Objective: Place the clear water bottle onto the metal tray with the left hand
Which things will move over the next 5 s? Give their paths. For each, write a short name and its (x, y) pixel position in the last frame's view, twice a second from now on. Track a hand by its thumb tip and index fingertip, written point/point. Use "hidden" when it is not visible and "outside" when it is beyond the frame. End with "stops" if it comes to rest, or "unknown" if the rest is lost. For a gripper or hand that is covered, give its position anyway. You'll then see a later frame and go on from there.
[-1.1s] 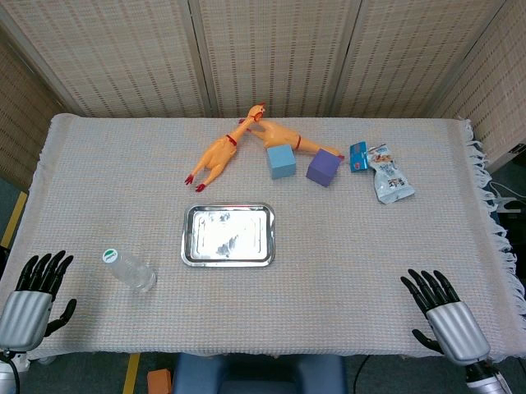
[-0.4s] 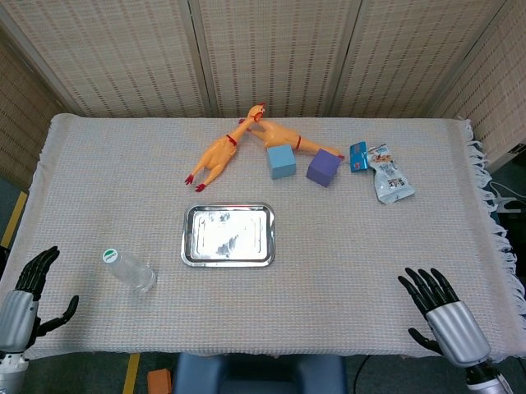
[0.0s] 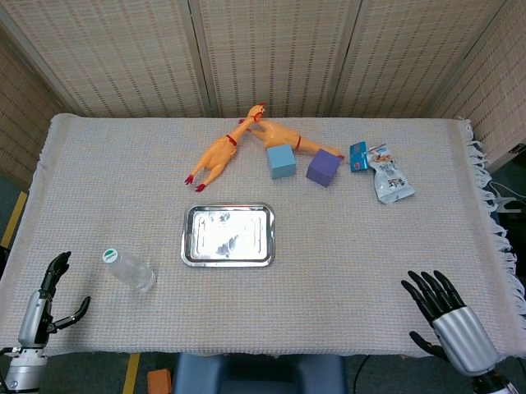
clear water bottle: (131, 271) (131, 271) (131, 271) (131, 271) (137, 267) (134, 267) (130, 267) (125, 263) (81, 239) (145, 264) (123, 252)
left robot hand: (89, 297)/(69, 253) (112, 294)/(94, 251) (128, 290)/(111, 249) (140, 290)/(124, 249) (148, 288)/(134, 246) (147, 282)/(133, 242) (144, 277)/(134, 245) (140, 273)/(135, 249) (98, 244)/(89, 222) (160, 274)/(153, 245) (145, 259)/(135, 227)

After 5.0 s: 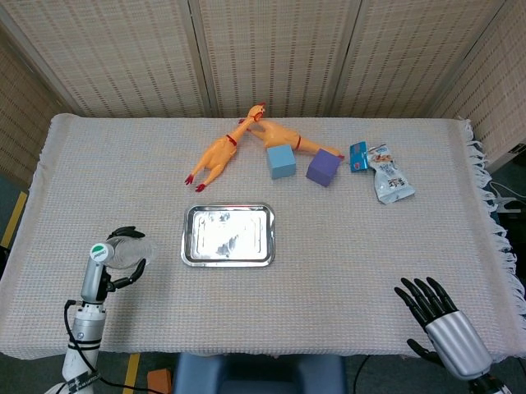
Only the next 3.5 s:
clear water bottle: (123, 252) (144, 262) (139, 257) (161, 252) (188, 237) (209, 233) (213, 233) (210, 229)
left robot hand: (145, 259)/(135, 227) (159, 273)/(153, 241) (157, 268)/(150, 231) (175, 265)/(171, 234) (200, 249)/(191, 214) (219, 244)/(210, 211) (224, 245)/(213, 208) (219, 247)/(205, 207)

